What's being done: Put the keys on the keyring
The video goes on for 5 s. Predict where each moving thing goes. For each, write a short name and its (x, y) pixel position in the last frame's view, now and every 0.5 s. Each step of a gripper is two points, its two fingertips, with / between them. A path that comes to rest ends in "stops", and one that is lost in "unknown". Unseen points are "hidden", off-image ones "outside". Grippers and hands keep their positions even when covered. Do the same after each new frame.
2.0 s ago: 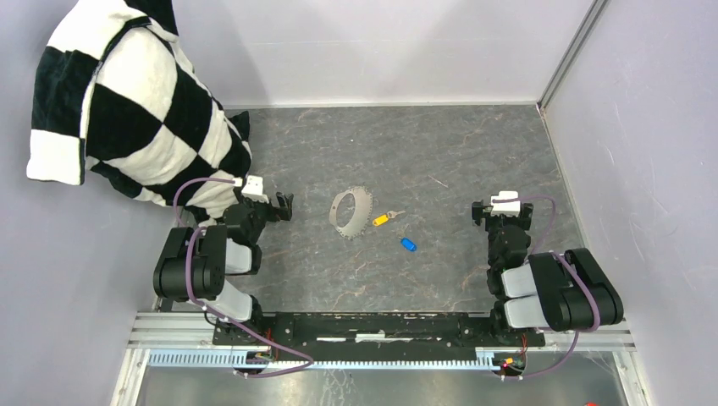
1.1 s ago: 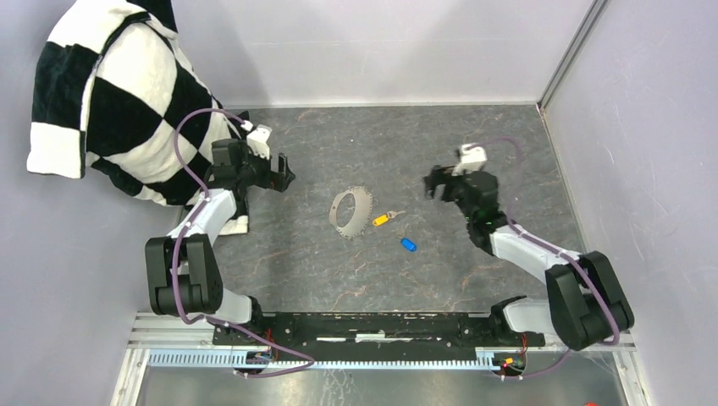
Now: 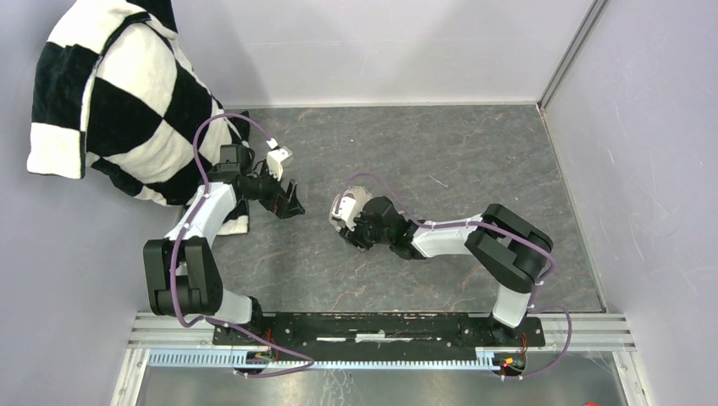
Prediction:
large metal keyring plate: (351, 212) (353, 209) hidden hidden hidden hidden hidden (338, 242) (338, 237) (333, 235) (334, 226)
robot's left gripper: (287, 196)/(303, 210) (289, 195)/(304, 211) (302, 198)/(307, 224) (317, 219)/(316, 243) (320, 218)/(320, 233) (321, 230)/(320, 235) (320, 232)/(320, 232) (318, 235)/(318, 235) (322, 232)/(322, 232) (328, 222)/(328, 222) (328, 219)/(328, 219)
robot's right gripper: (346, 239)/(352, 227) (352, 233)/(352, 233) (331, 221)/(331, 221) (328, 231)/(328, 231) (324, 228)/(324, 228) (323, 229)/(323, 229) (321, 231)/(321, 231) (328, 235)/(326, 224) (336, 244)/(334, 217) (340, 226)/(343, 208) (334, 228)/(336, 213)

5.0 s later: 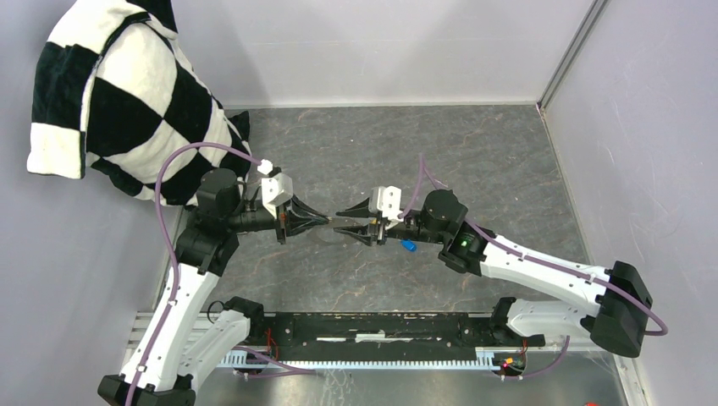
large metal keyring plate: (334, 225) (331, 228) (335, 253) (332, 255) (329, 257) (328, 255) (325, 255) (322, 259) (325, 264) (325, 258) (326, 256)
robot's left gripper: (328, 219)/(328, 219) (328, 220)/(328, 220) (327, 226)/(327, 238) (325, 234)/(325, 239) (325, 230)/(325, 243) (327, 235)/(327, 236) (325, 236)/(325, 236) (319, 246)/(319, 246) (320, 249)/(320, 249) (321, 240)/(321, 240) (320, 239)/(320, 239)
robot's right gripper: (334, 227)/(336, 214) (330, 218)/(330, 218) (333, 228)/(333, 228) (331, 233)/(331, 233) (330, 234)/(330, 234) (327, 234)/(327, 234) (326, 239)/(325, 229) (340, 238)/(339, 219) (368, 209)/(378, 193) (399, 225)/(414, 217) (388, 219)/(399, 212)

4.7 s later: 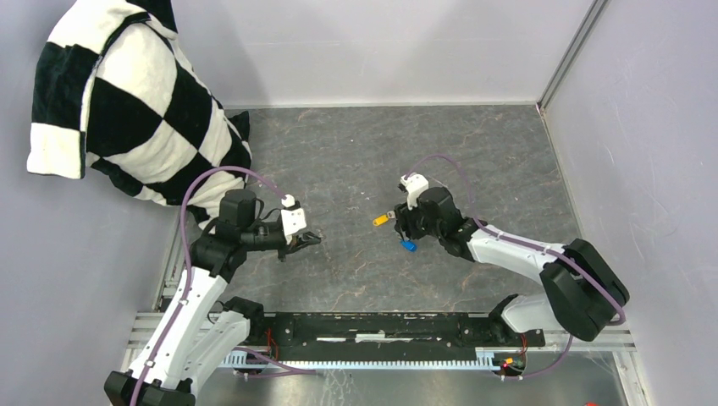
key with yellow tag: (387, 218) (387, 218) (387, 218) (387, 218) (378, 221) (367, 225) (361, 233) (360, 246) (357, 255) (340, 244) (330, 240)
robot's right gripper: (396, 227)/(409, 218) (383, 214)/(394, 207) (380, 217)/(391, 212) (385, 216)/(393, 213) (386, 212)/(386, 212) (371, 215)/(371, 215) (357, 238)/(357, 238) (357, 248)/(357, 248) (355, 251)/(355, 251) (341, 237)/(341, 237) (325, 237)/(325, 237)

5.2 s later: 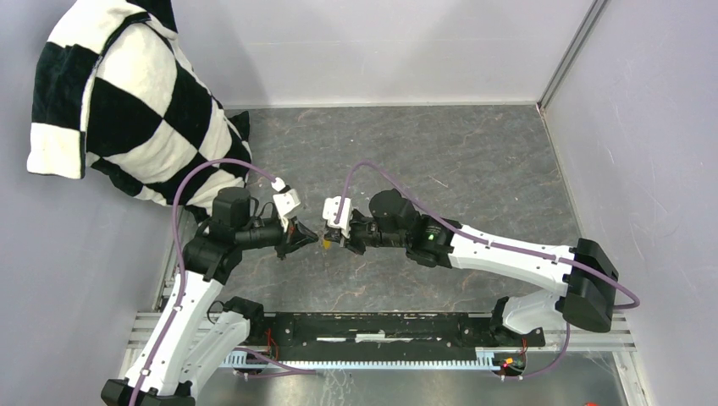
key with yellow tag: (326, 241) (325, 241) (325, 241) (325, 240) (323, 238) (323, 237) (324, 236) (327, 237) (332, 243) (343, 255) (343, 255)
robot's right gripper: (325, 237)/(325, 237) (321, 234)/(321, 234) (321, 232)/(321, 232) (322, 230)/(322, 230) (319, 227)/(319, 227) (317, 225)/(317, 225) (322, 227)/(322, 227) (327, 228)/(327, 228) (336, 224)/(336, 224) (339, 227)/(344, 217) (356, 231)/(374, 213)

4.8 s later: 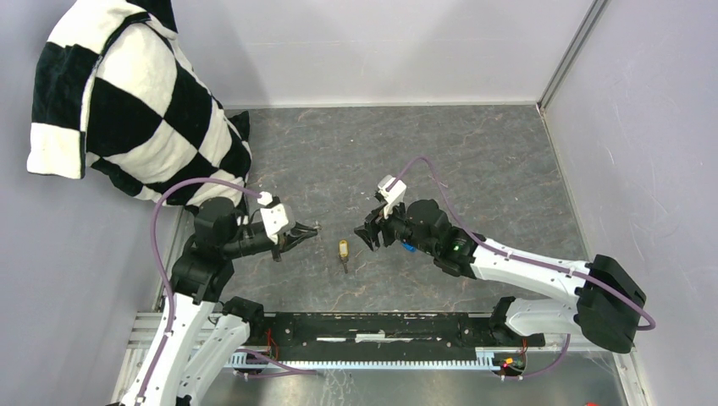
large metal keyring plate: (325, 249) (319, 248) (316, 246) (314, 246) (312, 250) (310, 254) stops
robot's left gripper: (317, 230)/(317, 230) (312, 227)/(312, 227) (308, 221)/(308, 221) (307, 220)/(307, 220) (304, 224)/(304, 224) (298, 235)/(298, 235) stops
robot's right gripper: (355, 229)/(371, 212) (360, 230)/(384, 212) (358, 238)/(383, 221) (356, 253)/(379, 234) (354, 265)/(369, 246) (349, 272)/(353, 257) (340, 267)/(341, 251) (339, 261)/(339, 248) (341, 260)/(341, 257) (342, 258)/(342, 258) (343, 253)/(343, 253)

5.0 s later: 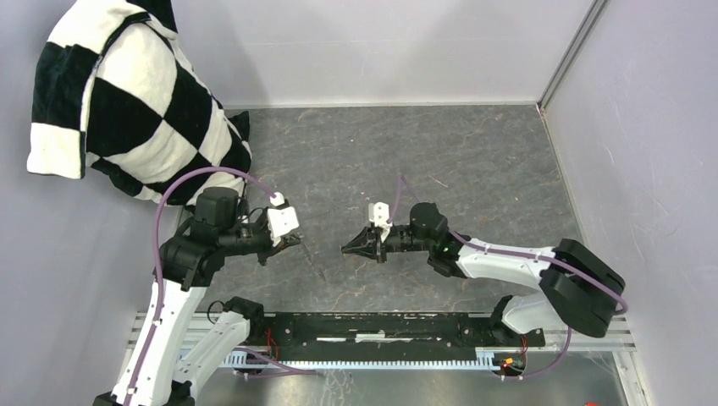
large metal keyring plate: (312, 259) (312, 259) (312, 260) (313, 261) (311, 261) (312, 260) (311, 260) (310, 261) (306, 264) (313, 274) (312, 273)
key with yellow tag: (343, 253) (328, 250) (319, 249) (311, 248) (310, 247) (309, 243) (313, 240) (317, 236) (333, 242) (345, 239) (354, 258)
robot's right gripper: (342, 249)/(342, 249) (326, 243)/(326, 243) (310, 244)/(310, 244) (306, 239)/(306, 239) (305, 238)/(305, 238) (305, 231)/(305, 231) (312, 228)/(312, 228) (316, 227)/(316, 227) (332, 232)/(332, 232) (343, 230)/(343, 230) (351, 251)/(351, 251)

